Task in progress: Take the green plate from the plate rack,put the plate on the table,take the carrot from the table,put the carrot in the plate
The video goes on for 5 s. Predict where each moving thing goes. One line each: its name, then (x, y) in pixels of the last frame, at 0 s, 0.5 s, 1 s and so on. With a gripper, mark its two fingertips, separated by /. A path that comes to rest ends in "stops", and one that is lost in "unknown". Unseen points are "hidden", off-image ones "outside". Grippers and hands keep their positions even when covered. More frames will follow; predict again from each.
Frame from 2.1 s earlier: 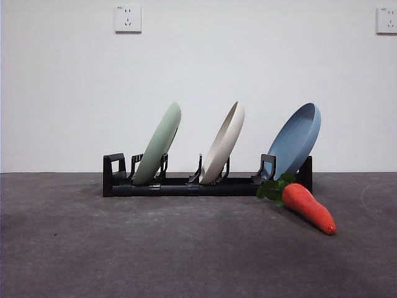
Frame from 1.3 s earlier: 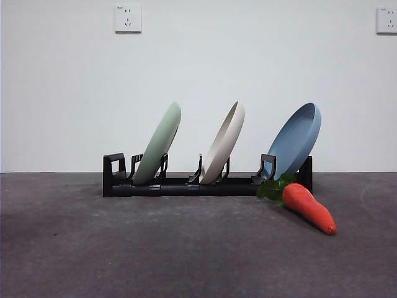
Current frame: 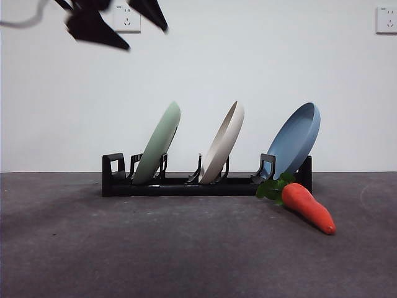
green plate: (158, 143) (158, 143) (158, 143) (151, 104) (141, 42) (162, 112) (192, 202) (196, 220) stops
orange carrot with green leaves: (299, 203) (299, 203) (299, 203) (299, 203) (299, 203) (299, 203) (299, 203) (299, 203) (299, 203) (299, 203) (310, 202)
left gripper: (130, 49)/(167, 31) (155, 118)/(189, 110) (163, 124)/(184, 122) outside outside (184, 108)/(190, 120) (194, 203)/(197, 219) (191, 216)/(202, 251) outside outside outside
right gripper: outside outside outside outside outside outside outside outside (285, 136)/(337, 153) (285, 193)/(330, 198) (296, 208)/(322, 203)

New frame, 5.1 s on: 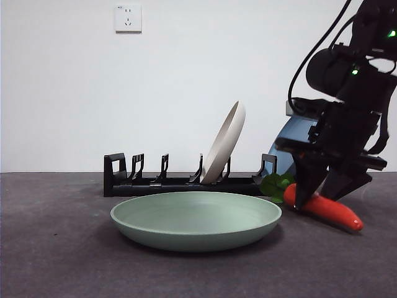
orange carrot with green leaves: (311, 202) (240, 159) (200, 206) (193, 208) stops
right gripper: (298, 209)/(321, 202) (226, 166)/(250, 161) (189, 212)/(216, 204) (202, 121)/(264, 143) (286, 27)/(352, 75) outside outside outside outside outside outside

